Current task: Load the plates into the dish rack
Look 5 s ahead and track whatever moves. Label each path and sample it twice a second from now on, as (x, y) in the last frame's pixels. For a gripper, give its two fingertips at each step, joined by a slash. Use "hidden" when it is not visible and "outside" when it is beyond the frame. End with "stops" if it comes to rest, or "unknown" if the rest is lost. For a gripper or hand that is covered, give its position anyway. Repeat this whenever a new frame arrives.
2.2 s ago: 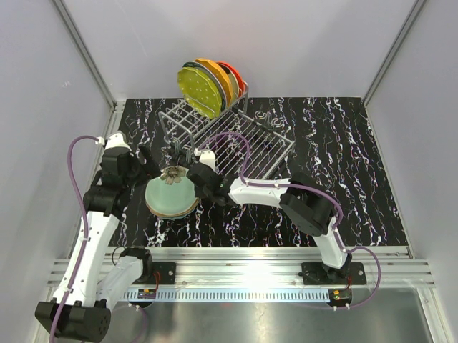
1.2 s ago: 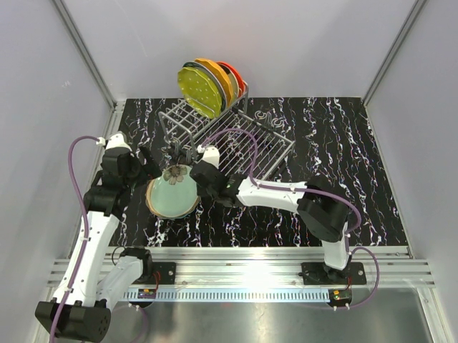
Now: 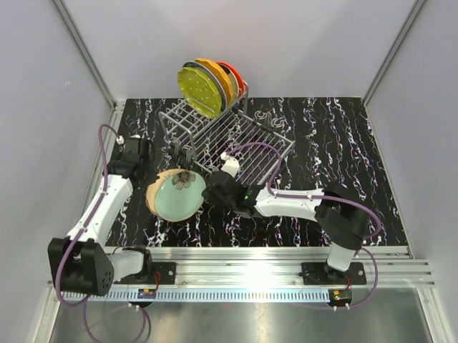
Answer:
mint green plate with flower: (180, 196) (179, 197) (178, 198) (176, 198) (175, 199) (175, 199) (175, 198) (174, 196) (175, 193) (177, 190) (180, 181)
robot's left gripper: (151, 181)/(151, 181) (154, 185)/(154, 185) (153, 190)/(153, 190) (152, 191)/(152, 191) (152, 191)/(152, 191) (152, 191)/(152, 191) (152, 190)/(152, 190) (149, 186)/(149, 186) (135, 172)/(146, 166) (122, 172)/(147, 159) (118, 174)/(142, 160)
robot's right gripper: (204, 194)/(205, 194) (202, 196)/(202, 196) (202, 199)/(202, 199) (197, 200)/(200, 200) (192, 203)/(197, 204) (187, 202)/(192, 204) (186, 201)/(190, 202) (186, 200)/(190, 201) (186, 196)/(189, 197) (190, 192)/(193, 193) (196, 188)/(199, 187)

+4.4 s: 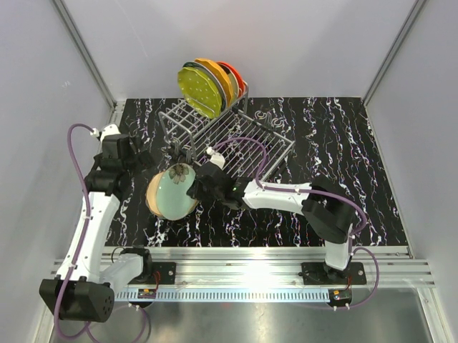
mint green plate with flower: (177, 191) (179, 182) (185, 169) (210, 131) (215, 111) (213, 106) (210, 101) (206, 101) (203, 100) (200, 99) (197, 98)
robot's right gripper: (189, 192)/(192, 193) (195, 189)/(198, 189) (197, 169)/(200, 168) (225, 132)/(228, 131) (230, 109)/(234, 107) (225, 106)/(228, 103) (222, 98)/(225, 96) (217, 100)/(220, 98) (213, 97)/(215, 95) (208, 98)/(211, 96) (205, 96)/(208, 94)

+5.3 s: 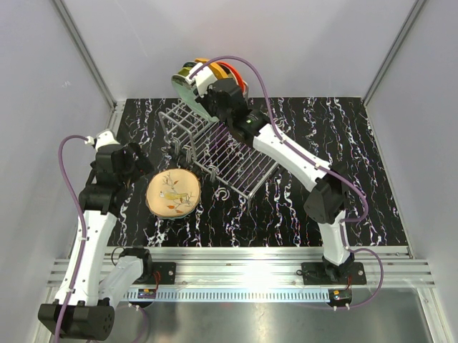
robot's right gripper: (205, 96)/(207, 94) (203, 96)/(206, 94) (203, 96)/(206, 94) (200, 88)/(204, 85) (199, 86)/(204, 82) (198, 78)/(207, 72) (224, 100)/(234, 94) (213, 165)/(218, 163) (199, 198)/(203, 197) (194, 196)/(200, 197) (193, 195)/(198, 196)

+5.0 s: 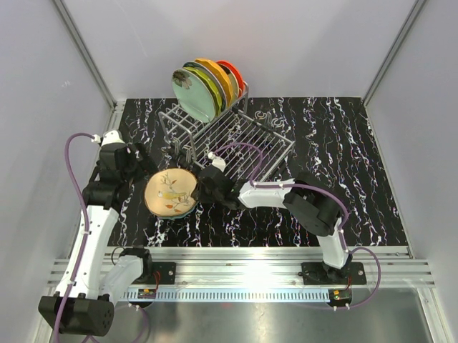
beige plate with bird: (171, 192) (171, 193) (178, 194) (180, 195) (180, 196) (178, 196) (177, 196) (172, 194) (168, 193) (169, 193) (175, 195)
robot's left gripper: (128, 174)/(153, 162) (129, 174)/(153, 162) (139, 174)/(150, 168) (151, 180)/(151, 180) (154, 190)/(154, 190) (155, 193)/(155, 193) (156, 194)/(156, 194) (157, 194)/(157, 194) (156, 192)/(156, 192) (156, 189)/(156, 189) (150, 188)/(150, 188)
robot's right gripper: (193, 195)/(197, 196) (196, 193)/(196, 193) (203, 194)/(203, 194) (205, 195)/(205, 195) (205, 196)/(205, 197) (201, 197)/(205, 197) (197, 198)/(201, 199) (194, 198)/(198, 198) (189, 197)/(194, 198) (192, 197)/(192, 197) (202, 196)/(202, 196)

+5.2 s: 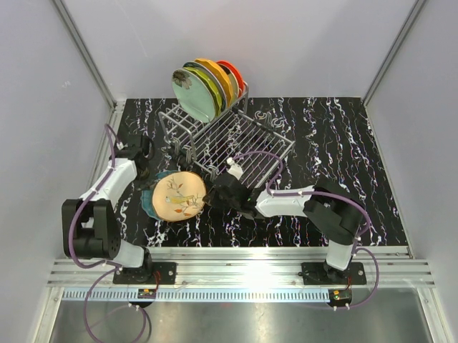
beige plate with bird: (179, 196) (180, 196) (181, 196) (180, 196) (180, 195) (179, 194) (178, 195) (180, 195) (182, 193) (187, 188) (191, 178)
robot's left gripper: (149, 188)/(149, 188) (150, 191)/(150, 191) (153, 193)/(153, 193) (154, 193)/(154, 193) (153, 193)/(153, 193) (152, 192)/(152, 192) (145, 182)/(146, 181) (129, 174)/(145, 165) (122, 174)/(146, 161) (118, 179)/(143, 164) (120, 180)/(144, 166)
robot's right gripper: (205, 199)/(205, 199) (206, 198)/(206, 198) (204, 199)/(207, 200) (198, 198)/(204, 200) (194, 197)/(201, 199) (196, 197)/(198, 198) (196, 197)/(197, 198) (198, 197)/(199, 197) (199, 193)/(201, 193) (205, 185)/(207, 185) (209, 177)/(211, 177)

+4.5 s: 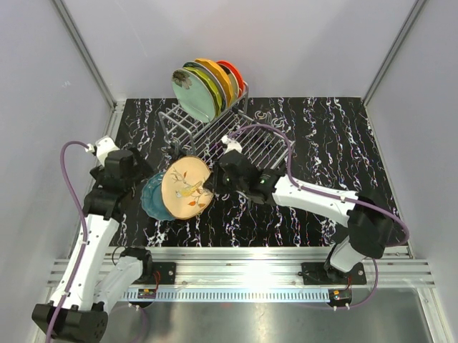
beige plate with bird: (188, 187) (191, 177) (196, 152) (199, 121) (202, 113) (205, 116) (203, 115) (205, 111) (206, 109) (203, 108) (197, 106)
robot's right gripper: (206, 185)/(207, 185) (210, 176)/(211, 176) (214, 153)/(216, 153) (221, 108)/(223, 107) (215, 105)/(217, 104) (214, 96)/(215, 95) (207, 95)/(209, 94) (209, 93)/(210, 92) (209, 88)/(210, 87) (205, 92)/(206, 91) (197, 88)/(198, 87)

